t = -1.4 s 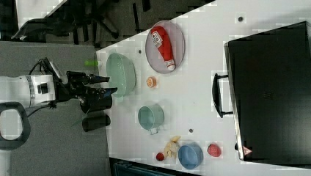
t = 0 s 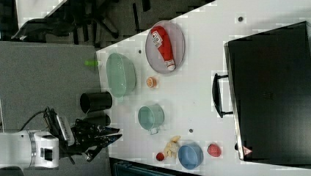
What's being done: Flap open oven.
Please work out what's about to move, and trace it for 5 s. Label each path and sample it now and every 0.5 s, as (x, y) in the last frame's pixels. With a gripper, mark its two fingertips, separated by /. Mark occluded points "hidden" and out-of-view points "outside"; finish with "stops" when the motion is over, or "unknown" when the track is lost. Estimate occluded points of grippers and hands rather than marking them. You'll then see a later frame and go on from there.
blue oven door with black handle: (228, 96) (228, 96) (228, 96) (228, 96) (228, 96) (228, 96) (228, 96) (225, 96) (221, 95) stops
black robot gripper: (122, 135)/(120, 129) (150, 123)/(147, 119) (177, 111)/(173, 109) (204, 101)/(199, 100) (224, 101)/(220, 101) (232, 98)/(227, 98) (231, 98)/(227, 98) (223, 97)/(220, 97) (216, 96)/(212, 96) (212, 97)/(209, 96) (211, 97)/(208, 97)

